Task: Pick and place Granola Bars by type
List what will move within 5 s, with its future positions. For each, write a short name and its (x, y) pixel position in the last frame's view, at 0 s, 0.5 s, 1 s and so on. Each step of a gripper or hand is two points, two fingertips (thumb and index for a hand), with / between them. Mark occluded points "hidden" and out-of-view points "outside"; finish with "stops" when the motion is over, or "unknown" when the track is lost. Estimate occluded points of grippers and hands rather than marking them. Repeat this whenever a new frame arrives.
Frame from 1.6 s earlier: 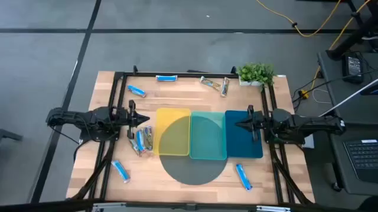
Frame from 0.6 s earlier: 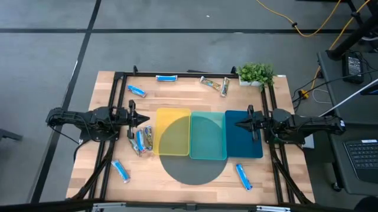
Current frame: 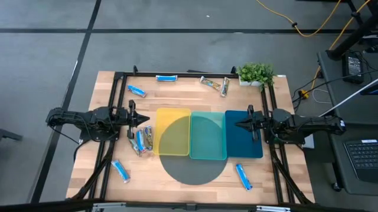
human hand: outside outside outside outside outside outside outside outside outside (148, 198)/(143, 188) (170, 205)/(165, 198)

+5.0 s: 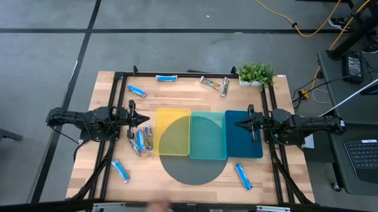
robot's left gripper: (150, 118)/(150, 119) (150, 118)/(150, 119) (150, 118)/(150, 119) (150, 118)/(150, 118) (150, 118)/(150, 118) (149, 118)/(149, 118) (151, 120)/(151, 121) (151, 129)/(151, 133) (138, 140)/(137, 147) (136, 146)/(135, 153) (138, 149)/(135, 156)
robot's right gripper: (235, 125)/(235, 124) (235, 125)/(235, 124) (235, 125)/(235, 124) (235, 124)/(235, 123) (235, 124)/(235, 123) (235, 123)/(235, 122) (235, 120)/(235, 119) (235, 121)/(234, 114) (231, 125)/(230, 117) stops

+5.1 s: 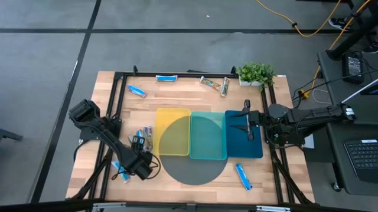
gold-wrapped granola bar: (135, 147) (135, 147) (135, 147) (135, 146) (134, 145) (133, 145) (132, 147) hidden hidden hidden (170, 121)
robot's left gripper: (138, 149)/(136, 157) (140, 150)/(138, 157) (139, 153)/(138, 158) (140, 153)/(139, 157) (139, 154)/(137, 157) (138, 154)/(137, 156) (137, 157)/(137, 157) (146, 158)/(146, 158) (156, 146)/(156, 146) (166, 133)/(166, 134) (177, 111)/(177, 111)

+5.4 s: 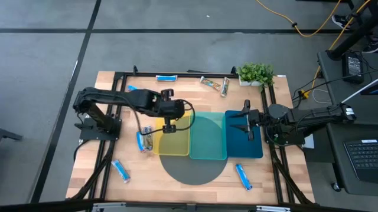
robot's left gripper: (177, 113)/(177, 113) (179, 120)/(179, 120) (175, 124)/(175, 124) (176, 124)/(176, 125) (176, 124)/(176, 127) (176, 126)/(176, 129) (158, 128)/(158, 131) (140, 147)/(140, 150) (126, 160)/(126, 164) (120, 169)/(120, 173) (116, 171)/(116, 175)

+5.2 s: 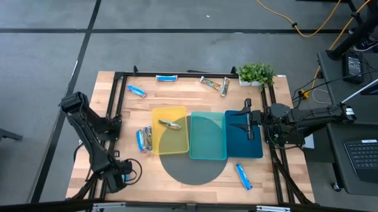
blue-wrapped granola bar: (120, 171) hidden hidden hidden (124, 166) (125, 165) (125, 166) (126, 165) (144, 158) (162, 151) (180, 144)
robot's left gripper: (115, 172)/(115, 178) (118, 168)/(116, 179) (124, 165)/(123, 175) (125, 163)/(123, 172) (131, 166)/(128, 176) (131, 168)/(128, 177) (130, 169)/(128, 175) (131, 171)/(130, 173) (148, 166)/(148, 169) (170, 155)/(170, 158) (185, 150)/(185, 153)
robot's right gripper: (230, 124)/(229, 116) (230, 124)/(229, 116) (230, 124)/(229, 116) (230, 124)/(229, 116) (230, 124)/(229, 116) (230, 124)/(229, 116) (230, 124)/(229, 115) (230, 124)/(229, 115) (230, 124)/(229, 115) (226, 125)/(226, 117) (218, 125)/(218, 114)

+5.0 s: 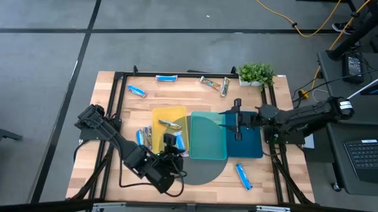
blue-wrapped granola bar: (180, 144) (191, 141) (193, 141) (193, 142) (193, 143) (193, 144) (190, 135) (199, 128) (202, 123) (205, 117) (207, 119)
robot's left gripper: (185, 150)/(185, 153) (196, 147)/(196, 150) (196, 149)/(196, 152) (196, 148)/(196, 151) (195, 147)/(195, 150) (192, 146)/(192, 153) (177, 144)/(178, 152) (162, 139)/(164, 145) (166, 140)/(166, 146) (174, 132)/(174, 137) (175, 134)/(175, 139)
robot's right gripper: (218, 125)/(218, 114) (196, 133)/(194, 117) (188, 136)/(186, 120) (189, 144)/(186, 131) (189, 142)/(187, 135) (188, 140)/(187, 137) (189, 127)/(189, 124) (200, 122)/(200, 119) (203, 121)/(203, 118) (207, 113)/(207, 110) (210, 117)/(210, 114)

